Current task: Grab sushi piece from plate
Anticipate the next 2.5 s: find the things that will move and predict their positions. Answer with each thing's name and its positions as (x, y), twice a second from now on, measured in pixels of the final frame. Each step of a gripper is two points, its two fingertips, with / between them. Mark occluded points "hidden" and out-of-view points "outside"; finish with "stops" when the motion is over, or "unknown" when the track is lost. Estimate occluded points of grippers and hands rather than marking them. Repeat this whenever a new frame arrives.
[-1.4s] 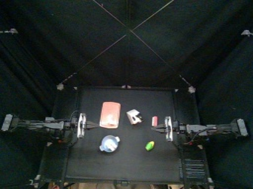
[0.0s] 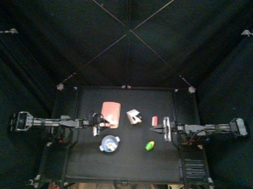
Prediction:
left gripper: (111, 127)/(111, 123) (112, 128)/(111, 118) (112, 127)/(111, 116) (111, 126)/(110, 116) (112, 124)/(111, 117) (112, 123)/(112, 118)

